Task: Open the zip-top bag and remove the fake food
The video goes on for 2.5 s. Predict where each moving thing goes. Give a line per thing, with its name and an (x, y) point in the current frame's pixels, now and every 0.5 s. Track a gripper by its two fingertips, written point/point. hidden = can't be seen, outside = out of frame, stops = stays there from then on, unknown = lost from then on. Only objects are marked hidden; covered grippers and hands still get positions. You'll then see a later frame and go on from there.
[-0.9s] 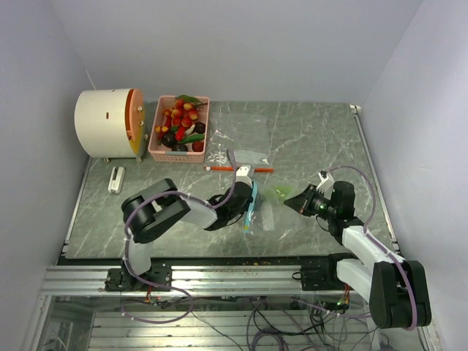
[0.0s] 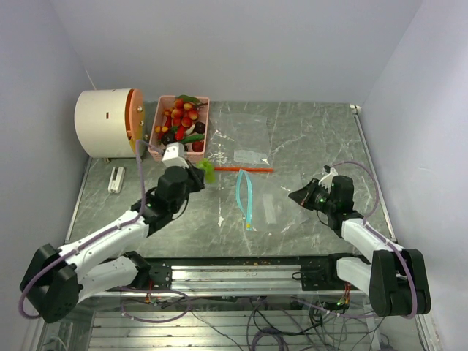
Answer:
green fake grapes: (206, 170) (203, 142) (192, 147) stops
robot's left gripper: (203, 171)/(203, 171) (191, 133)/(191, 133) (179, 135)/(190, 132) (169, 146)/(190, 138) (161, 169)/(182, 162) (156, 175)/(177, 167)
robot's right gripper: (290, 194)/(290, 195) (288, 194)/(288, 194) (287, 194)/(287, 195) (288, 183)/(300, 187) (297, 174)/(315, 179) (300, 171)/(319, 177)

